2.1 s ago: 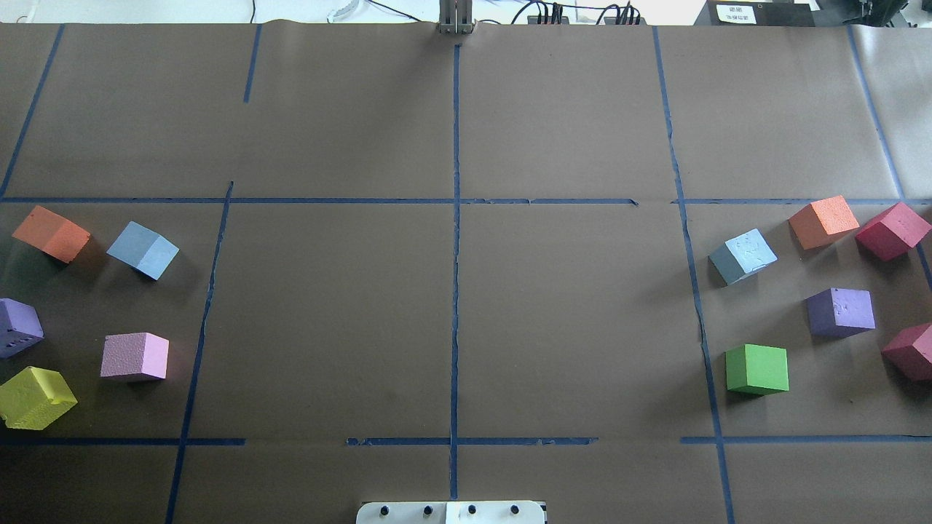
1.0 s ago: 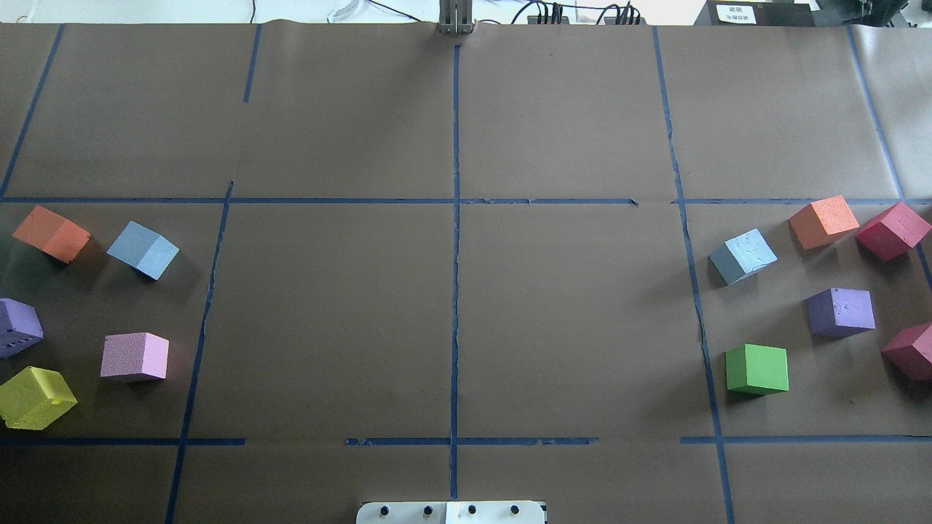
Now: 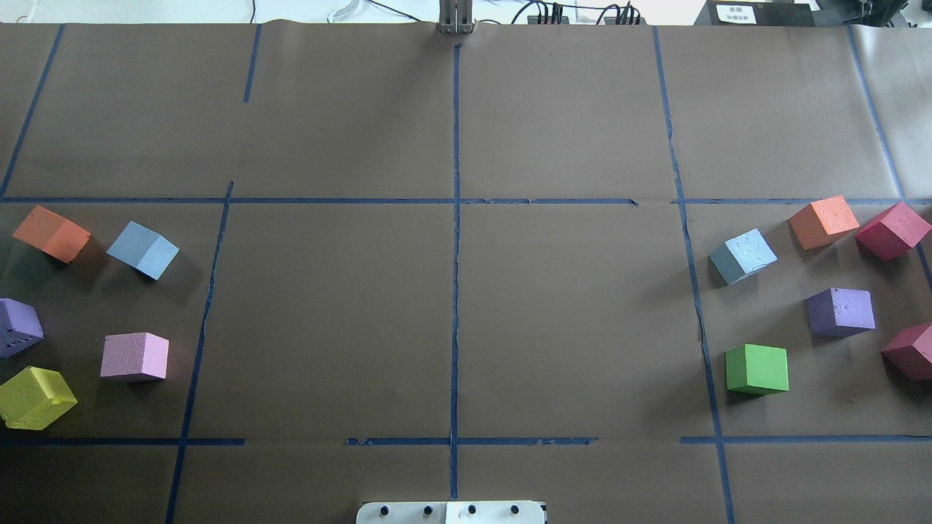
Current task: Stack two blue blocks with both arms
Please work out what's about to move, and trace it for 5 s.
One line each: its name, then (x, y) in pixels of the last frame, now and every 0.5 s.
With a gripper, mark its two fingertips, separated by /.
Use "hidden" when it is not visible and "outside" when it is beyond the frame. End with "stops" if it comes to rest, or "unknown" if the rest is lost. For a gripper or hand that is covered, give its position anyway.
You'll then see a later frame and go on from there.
light blue block: (743, 256) (743, 256) (743, 256) (743, 256) (743, 256) (743, 256) (744, 251) (721, 225) (652, 207) (564, 224) (477, 242)
robot's right gripper: outside outside (810, 195)/(863, 189) (740, 239)/(790, 224) (729, 257)/(775, 240) (718, 271)/(763, 253) (723, 264)/(754, 252) (719, 238)/(749, 228) (621, 209)/(656, 203) (490, 224)/(526, 226) (443, 244)/(478, 246)

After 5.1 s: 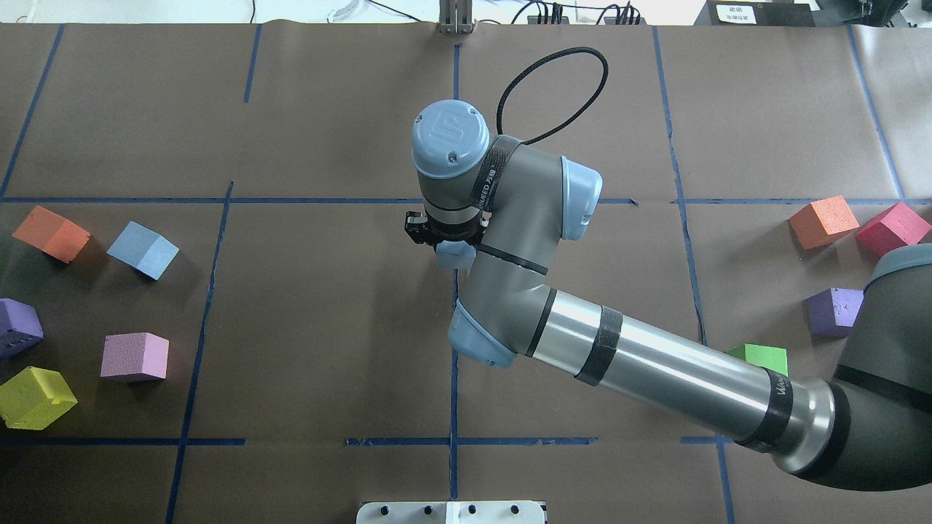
robot's left gripper: outside outside outside outside outside outside (20, 178)/(71, 201) (94, 216)/(140, 234) (111, 235)/(155, 254) (122, 253)/(166, 272) (136, 253)/(164, 266)
robot's right gripper: (441, 247)/(475, 249) (441, 253)/(475, 256) (431, 254)/(480, 257) (425, 245)/(479, 249) (446, 215)/(508, 222) (534, 170)/(603, 177) (657, 145)/(727, 138) (717, 132)/(785, 122) (725, 135)/(794, 125) stops

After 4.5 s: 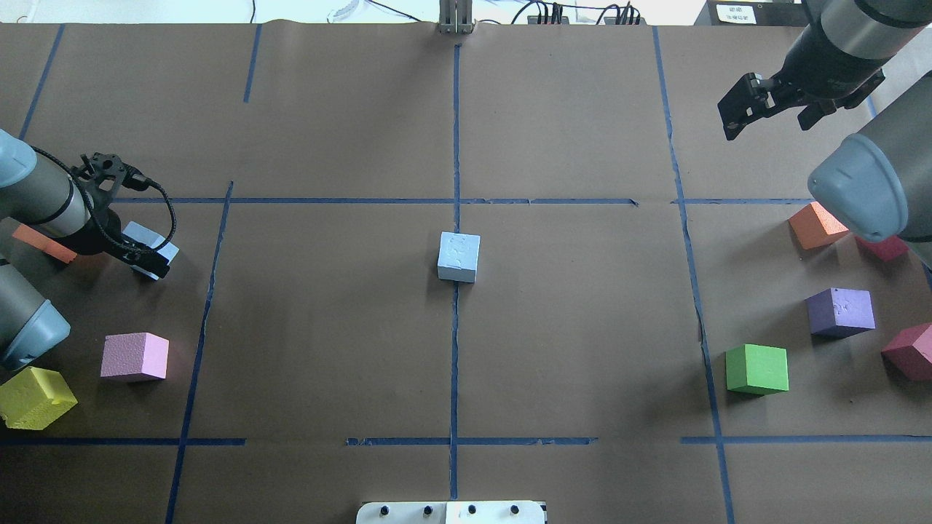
light blue block: (143, 250) (144, 244) (225, 223) (319, 201) (403, 198) (457, 232) (456, 235) stops
robot's left gripper: (123, 253)/(166, 273) (136, 252)/(163, 264) (136, 216)/(166, 226) (261, 187)/(297, 191) (403, 212)/(438, 214) (445, 243)/(479, 245) (442, 246)/(476, 248) (439, 248)/(472, 249) (439, 247)/(472, 249) (443, 250)/(475, 252) (439, 249)/(481, 251)
robot's right gripper: (729, 134)/(798, 125) (730, 133)/(799, 124) (754, 149)/(821, 139) (874, 166)/outside outside outside outside stops

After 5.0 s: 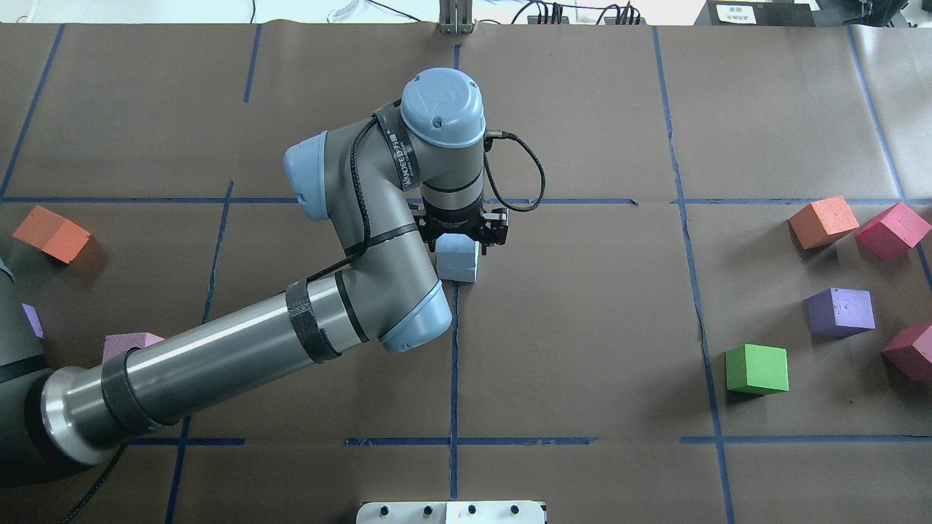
robot's left gripper: (441, 249)/(479, 252) (431, 242)/(487, 245) (413, 222)/(477, 224) (278, 205)/(343, 213) (81, 162)/(146, 176) outside outside outside outside stops

